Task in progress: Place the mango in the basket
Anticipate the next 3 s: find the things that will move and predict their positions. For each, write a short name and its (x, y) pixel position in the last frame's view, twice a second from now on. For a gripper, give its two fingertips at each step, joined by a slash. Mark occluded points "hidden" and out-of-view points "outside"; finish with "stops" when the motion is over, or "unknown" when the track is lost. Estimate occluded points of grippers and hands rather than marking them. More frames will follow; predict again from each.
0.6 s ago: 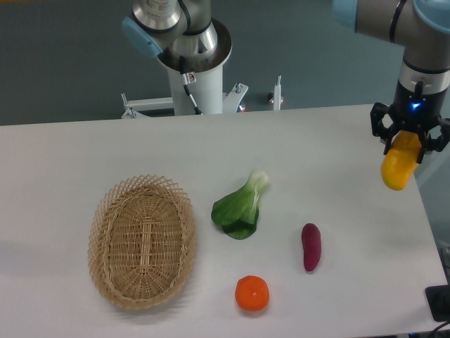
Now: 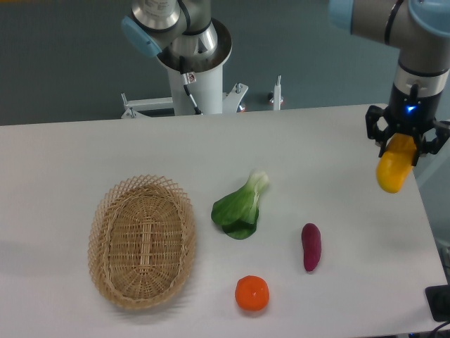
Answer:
yellow mango: (395, 163) (326, 195) (236, 224) (168, 241) (154, 245) stops
gripper: (415, 162)/(388, 155) (362, 187)/(336, 182) (256, 218)/(231, 215) (177, 240)/(155, 236) (161, 244)/(137, 238) (173, 246)/(134, 237) (230, 239)/(190, 232)

